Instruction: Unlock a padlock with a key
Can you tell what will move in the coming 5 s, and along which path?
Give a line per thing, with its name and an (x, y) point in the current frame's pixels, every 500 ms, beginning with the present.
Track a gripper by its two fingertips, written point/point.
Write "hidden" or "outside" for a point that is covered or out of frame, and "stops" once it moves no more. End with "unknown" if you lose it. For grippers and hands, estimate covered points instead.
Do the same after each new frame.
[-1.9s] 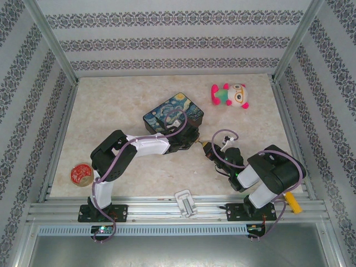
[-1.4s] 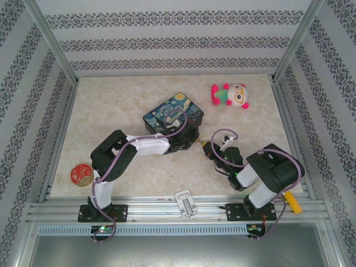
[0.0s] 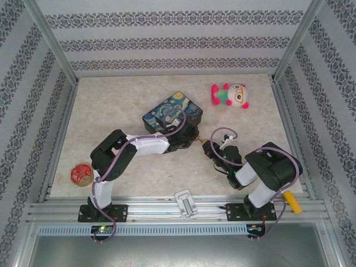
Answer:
Starry Night tin box: (172, 116) (172, 116) (172, 116) (172, 116) (172, 116) (170, 115) (168, 114) (166, 113) (164, 113) (162, 111) (161, 111)
brass padlock: (194, 136) (194, 136) (194, 136) (194, 135) (194, 135) (192, 134) (191, 131) (189, 128) (187, 126) (184, 124) (183, 124)
small metal key: (200, 140) (199, 139) (199, 139) (199, 138) (199, 137) (197, 139) hidden hidden hidden hidden (188, 131)
robot's left gripper: (196, 135)/(198, 132) (196, 135)/(198, 131) (196, 135)/(198, 132) (196, 135)/(198, 132) (196, 134)/(198, 131) (194, 133)/(197, 130) (194, 130)/(196, 128) (196, 132)/(200, 127) (193, 141)/(202, 130) (178, 130)/(193, 122) (169, 130)/(186, 123)
robot's right gripper: (204, 140)/(204, 141) (203, 141)/(203, 141) (202, 140)/(203, 140) (203, 138)/(203, 138) (201, 137)/(201, 137) (198, 137)/(198, 137) (197, 133)/(197, 133) (195, 130)/(195, 131) (193, 129)/(193, 129) (192, 126)/(192, 126) (193, 122)/(191, 129)

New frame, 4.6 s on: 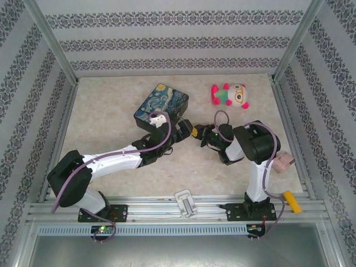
brass padlock: (183, 123) (183, 124) (183, 125) (183, 125) (183, 125) (183, 125) (181, 125) (181, 120) (182, 114) (187, 112) (195, 120)
small metal key: hidden (188, 131) (187, 131) (187, 131) (187, 131) (187, 132) (183, 133) (181, 128) (180, 121) (183, 120) (191, 130)
robot's left gripper: (175, 131)/(190, 123) (168, 128)/(184, 121) (152, 117)/(170, 110) (141, 108)/(160, 103) (144, 113)/(163, 109) (145, 111)/(163, 108) (145, 111)/(163, 108) (145, 111)/(163, 107) (145, 111)/(163, 107) (144, 112)/(162, 108) (141, 115)/(159, 111)
robot's right gripper: (192, 126)/(192, 126) (194, 124)/(192, 131) (194, 123)/(197, 129) (190, 120)/(194, 121) (184, 120)/(188, 120) (182, 119)/(185, 119) (181, 121)/(182, 121) (181, 119)/(181, 119) (184, 111)/(184, 111) (189, 107)/(189, 107) (197, 118)/(198, 118)

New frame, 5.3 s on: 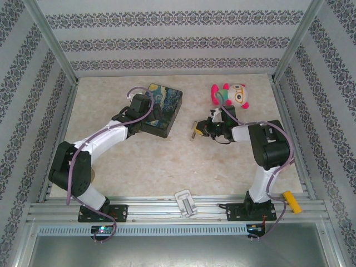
Starry Night tin box: (160, 110) (160, 110) (160, 110) (160, 110) (160, 110) (162, 112) (163, 114) (164, 117) stops
brass padlock: (194, 130) (203, 136) stops
small metal key: (192, 140) (202, 144) stops
robot's left gripper: (139, 112)/(158, 107) (137, 114)/(155, 108) (132, 119)/(150, 111) (134, 128)/(149, 118) (140, 128)/(154, 117) (141, 119)/(152, 111) (141, 111)/(152, 105) (142, 107)/(156, 100) (109, 112)/(129, 108) (96, 129)/(117, 127) (104, 121)/(124, 122)
robot's right gripper: (195, 127)/(195, 127) (205, 133)/(206, 134) (208, 113)/(216, 116) (180, 82)/(191, 82) (172, 87)/(181, 87) (181, 97)/(187, 97) (183, 115)/(190, 116) (181, 121)/(192, 124) (219, 115)/(237, 118) (234, 125)/(255, 126) (238, 123)/(258, 125)

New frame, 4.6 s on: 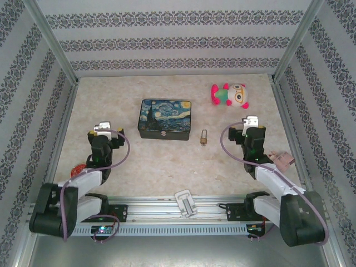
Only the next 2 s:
robot's left gripper: (98, 129)/(119, 127) (105, 121)/(125, 122) (111, 121)/(129, 123) (109, 120)/(127, 121) (109, 120)/(127, 122)
robot's right gripper: (236, 125)/(257, 126) (236, 123)/(256, 125) (232, 122)/(251, 122) (229, 122)/(247, 121) (229, 123)/(247, 122)

